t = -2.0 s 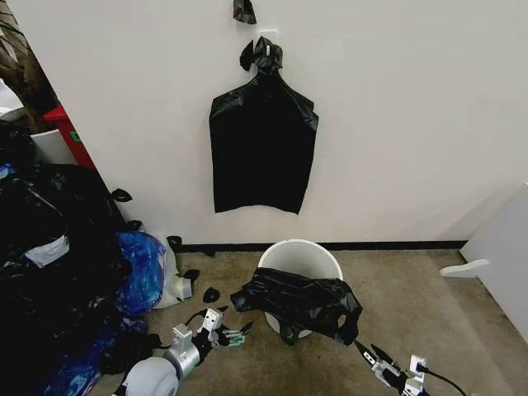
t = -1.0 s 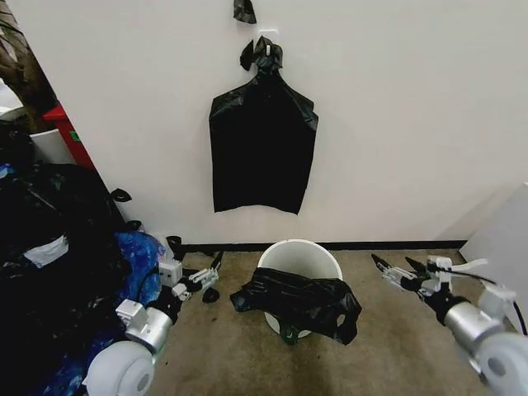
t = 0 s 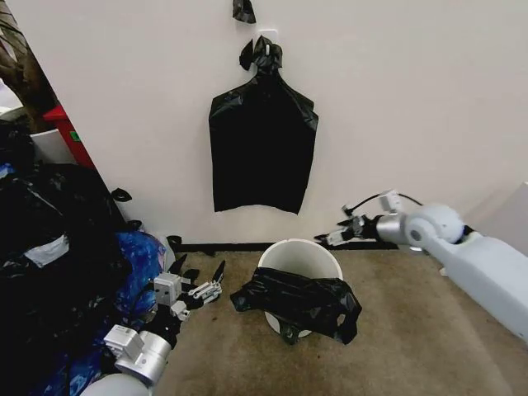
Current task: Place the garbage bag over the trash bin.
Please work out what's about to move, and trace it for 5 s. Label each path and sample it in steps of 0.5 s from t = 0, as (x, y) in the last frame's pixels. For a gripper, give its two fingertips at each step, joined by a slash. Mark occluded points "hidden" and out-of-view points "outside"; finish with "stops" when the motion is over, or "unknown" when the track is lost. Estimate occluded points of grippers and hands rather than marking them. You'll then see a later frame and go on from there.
black garbage bag: (300, 303) (300, 303) (300, 303) (301, 301) (307, 291) (293, 277) (298, 281) (285, 302) (284, 304) stops
white trash bin: (299, 288) (299, 288) (299, 288) (301, 285) (309, 273) (308, 266) (320, 278) (308, 295) (305, 296) stops
robot's left gripper: (185, 257)/(220, 263) (188, 250)/(223, 255) (191, 248)/(225, 253) (192, 243)/(226, 247) (182, 239)/(216, 242) (151, 223)/(186, 225) (155, 228)/(189, 227) (154, 232)/(189, 231) (156, 234)/(191, 233) (154, 230)/(189, 230) (156, 235)/(191, 234)
robot's right gripper: (335, 223)/(316, 234) (319, 234)/(302, 247) (314, 242)/(300, 253) (310, 252)/(306, 255) (323, 243)/(323, 243) (340, 259)/(340, 259) (352, 281)/(352, 281) (339, 297)/(339, 297) (336, 299)/(336, 299) (352, 294)/(337, 288) (347, 254)/(313, 251)

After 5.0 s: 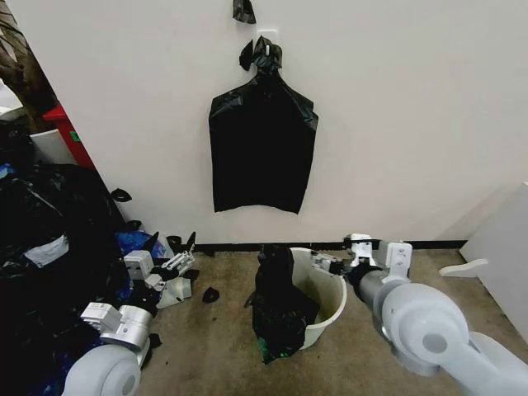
robot's left gripper: (156, 235)/(191, 234) (157, 239)/(191, 239) (156, 238)/(190, 238) (157, 234)/(191, 235) (161, 230)/(194, 231) (185, 245)/(215, 252) (224, 265)/(253, 273) (242, 261)/(272, 267) (247, 273)/(277, 278) (252, 285)/(282, 290) (260, 290)/(282, 293)
robot's right gripper: (347, 254)/(313, 251) (292, 246)/(259, 249) (290, 267)/(261, 272) (290, 276)/(266, 280) (306, 274)/(283, 278) (318, 273)/(295, 277) (319, 268)/(296, 271) (321, 270)/(299, 273) (321, 267)/(299, 270) (324, 270)/(301, 273) (325, 272)/(302, 274)

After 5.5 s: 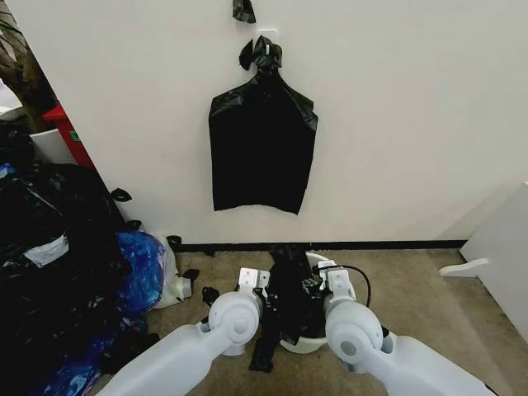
black garbage bag: (291, 301) (292, 296) (293, 291) (280, 267) (275, 262) (272, 260) (269, 259) (271, 255) (278, 252) (275, 249) (271, 249)
white trash bin: (310, 302) (311, 299) (311, 297) (301, 271) (295, 265) (283, 265) (271, 264) (266, 263) (274, 263) (272, 259) (268, 257)
robot's left gripper: (269, 294)/(274, 295) (272, 296)/(272, 296) (271, 282)/(271, 282) (259, 257)/(259, 257) (253, 252)/(253, 252) (241, 249)/(241, 249) (230, 251)/(230, 251) (219, 253)/(219, 253) (240, 247)/(240, 247) (229, 246)/(229, 246) (219, 245)/(219, 245)
robot's right gripper: (330, 273)/(307, 275) (330, 278)/(309, 280) (333, 272)/(316, 274) (316, 269)/(293, 267) (310, 261)/(284, 256) (301, 260)/(292, 259) (299, 259)/(299, 259) (332, 262)/(332, 262) (326, 259)/(326, 259) (339, 253)/(331, 256) (347, 248)/(318, 249)

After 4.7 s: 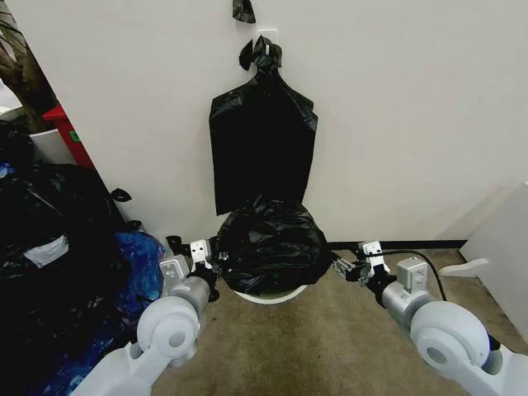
black garbage bag: (271, 247) (271, 250) (271, 254) (271, 256) (271, 257) (276, 261) (281, 264) (292, 264) (291, 253) (272, 245) (266, 240)
white trash bin: (268, 255) (268, 259) (267, 263) (267, 265) (267, 265) (271, 274) (276, 281) (284, 281) (281, 272) (268, 262) (263, 255)
robot's left gripper: (227, 248)/(227, 248) (216, 245)/(216, 245) (221, 247)/(221, 247) (224, 245)/(225, 245) (226, 244)/(226, 244) (227, 249)/(227, 249) (241, 254)/(241, 254) (246, 249)/(246, 249) (238, 245)/(238, 245) (223, 246)/(223, 246) (208, 235)/(208, 235)
robot's right gripper: (345, 246)/(328, 250) (346, 257)/(312, 255) (321, 221)/(288, 242) (320, 222)/(293, 245) (318, 227)/(305, 237) (310, 228)/(310, 228) (318, 220)/(318, 220) (327, 230)/(326, 230) (343, 213)/(335, 219) (355, 197)/(328, 204) (301, 252)/(282, 230)

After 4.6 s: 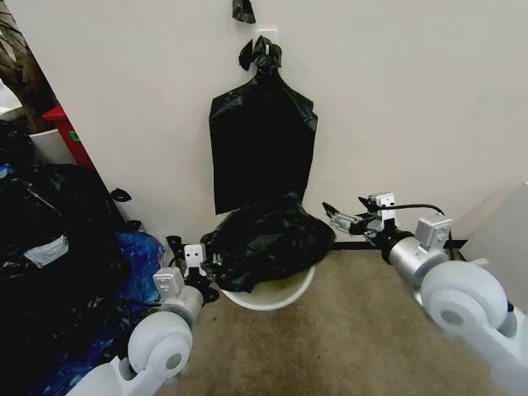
black garbage bag: (268, 244) (266, 238) (264, 233) (262, 231) (260, 231) (259, 237) (262, 240) (264, 241) (263, 254) (254, 252) (252, 251)
white trash bin: (265, 260) (262, 254) (260, 248) (259, 244) (258, 240) (258, 238) (260, 240) (263, 244) (262, 253) (254, 252) (251, 252)
robot's left gripper: (217, 244)/(217, 244) (209, 235)/(209, 235) (213, 233)/(213, 233) (214, 230)/(214, 230) (213, 224)/(213, 224) (211, 229)/(211, 229) (214, 232)/(214, 232) (219, 239)/(219, 239) (221, 255)/(221, 255) (214, 256)/(214, 256) (219, 265)/(219, 265)
robot's right gripper: (352, 202)/(321, 205) (288, 263)/(272, 241) (283, 263)/(269, 246) (278, 257)/(271, 250) (278, 259)/(278, 259) (270, 302)/(270, 302) (269, 308)/(269, 308) (289, 297)/(289, 297) (306, 305)/(293, 308) (324, 314)/(294, 325) (340, 294)/(320, 280)

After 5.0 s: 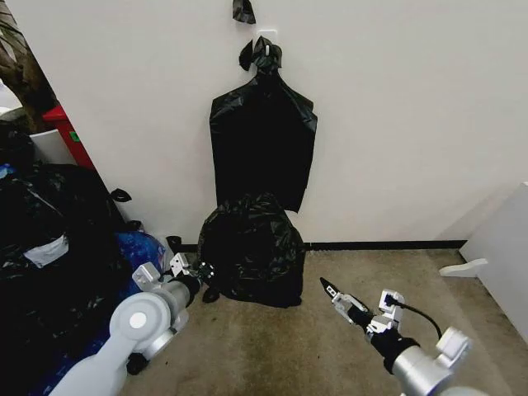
black garbage bag: (252, 251) (263, 255) (271, 257) (273, 254) (276, 262) (287, 276) (288, 282) (288, 284) (293, 292) (297, 302) (280, 283)
white trash bin: (251, 252) (266, 256) (275, 256) (277, 255) (283, 258) (296, 271) (296, 277) (296, 279) (299, 287) (301, 299) (281, 283)
robot's left gripper: (219, 265)/(219, 265) (229, 268)/(229, 268) (236, 267)/(236, 267) (236, 265)/(236, 264) (239, 252)/(239, 252) (250, 254)/(250, 254) (250, 254)/(250, 254) (251, 255)/(251, 255) (256, 262)/(257, 262) (257, 267)/(257, 267) (242, 260)/(243, 260)
robot's right gripper: (340, 294)/(320, 280) (332, 290)/(310, 280) (346, 296)/(322, 285) (362, 302)/(338, 292) (402, 251)/(380, 240) (373, 257)/(350, 250) (365, 254)/(339, 254) (362, 258)/(335, 257) (372, 251)/(343, 252) (391, 253)/(364, 254) (403, 233)/(375, 235)

